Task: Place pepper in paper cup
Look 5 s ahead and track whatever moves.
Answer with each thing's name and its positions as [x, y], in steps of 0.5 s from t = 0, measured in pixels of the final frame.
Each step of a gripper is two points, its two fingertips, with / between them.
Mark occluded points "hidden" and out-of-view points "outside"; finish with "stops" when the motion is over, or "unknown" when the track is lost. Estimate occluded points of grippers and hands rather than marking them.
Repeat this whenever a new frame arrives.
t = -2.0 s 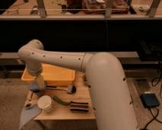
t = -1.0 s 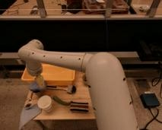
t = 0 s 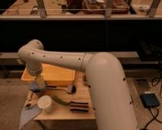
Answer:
green pepper: [61, 102] [61, 102] [61, 102] [61, 102] [61, 102] [61, 102] [61, 102] [61, 102] [63, 105] [63, 104] [63, 103]
robot's right gripper: [41, 87]/[30, 74] [45, 89]/[36, 75] [53, 93]/[45, 78] [55, 102]/[49, 86] [59, 103]/[53, 87] [60, 104]/[54, 88] [62, 108]/[57, 93] [60, 110]/[55, 95] [60, 110]/[57, 99] [60, 109]/[57, 100] [61, 107]/[59, 101]

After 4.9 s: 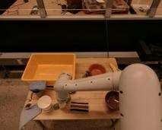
green pepper: [63, 104] [64, 99] [62, 92] [51, 90] [39, 92] [38, 97] [40, 100] [41, 102] [45, 101] [44, 99] [43, 99]
robot's right gripper: [60, 107]/[59, 101] [62, 104]/[61, 98] [62, 94]/[60, 89] [53, 92]/[51, 86] [37, 96]/[34, 90] [34, 102]/[31, 97] [41, 105]/[38, 100] [40, 106]/[37, 101] [43, 106]/[40, 100] [42, 104]/[40, 98] [43, 106]/[37, 96]

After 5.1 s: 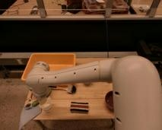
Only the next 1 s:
green pepper: [43, 99] [43, 100] [35, 101]
robot's right gripper: [43, 106]/[37, 95] [44, 109]/[35, 93] [44, 109]/[35, 92]

